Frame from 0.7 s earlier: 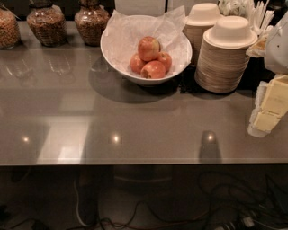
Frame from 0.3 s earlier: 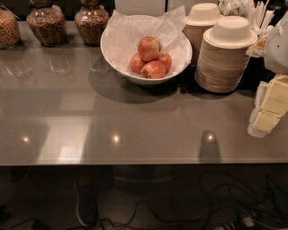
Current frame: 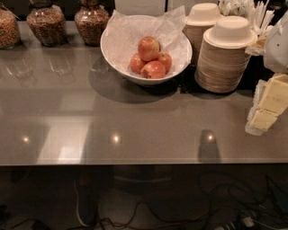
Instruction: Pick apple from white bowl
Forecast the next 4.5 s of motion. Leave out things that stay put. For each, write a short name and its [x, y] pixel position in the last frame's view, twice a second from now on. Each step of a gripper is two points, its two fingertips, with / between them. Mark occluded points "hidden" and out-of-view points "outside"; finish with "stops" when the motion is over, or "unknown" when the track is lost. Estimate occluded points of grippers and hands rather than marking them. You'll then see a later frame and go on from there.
robot gripper with yellow fingers: [253, 132]/[248, 51] [222, 118]/[232, 45] [198, 97]/[218, 30] [178, 78]/[202, 15] [161, 66]/[182, 9] [148, 62]/[167, 14] [143, 62]/[161, 19] [140, 63]/[158, 23] [139, 64]/[156, 26] [140, 61]/[154, 32]

